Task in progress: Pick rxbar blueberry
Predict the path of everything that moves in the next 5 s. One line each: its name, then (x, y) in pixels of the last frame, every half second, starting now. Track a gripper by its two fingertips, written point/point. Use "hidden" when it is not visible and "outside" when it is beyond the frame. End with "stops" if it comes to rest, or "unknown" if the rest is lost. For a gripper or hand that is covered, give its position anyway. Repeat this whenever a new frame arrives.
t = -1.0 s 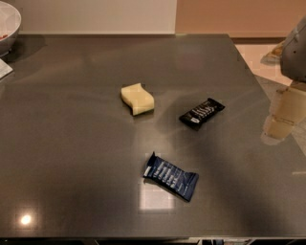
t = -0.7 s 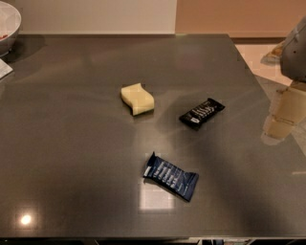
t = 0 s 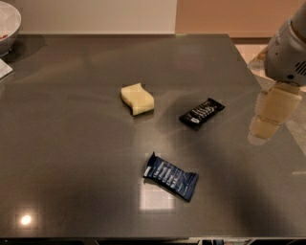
blue rxbar blueberry bar: (171, 177) (171, 177) (171, 177) (171, 177) (171, 177) (171, 176) (170, 176) (170, 176) (169, 176) (169, 169) (171, 157)
robot gripper: (256, 141)/(251, 66) (234, 158)/(229, 84) (211, 175)/(207, 101) (195, 189)/(191, 115) (184, 201)/(182, 125) (179, 197)/(178, 138) (174, 193)/(173, 150) (171, 189)/(171, 159) (172, 187)/(171, 162) (174, 180)/(171, 155) (175, 168)/(172, 143)

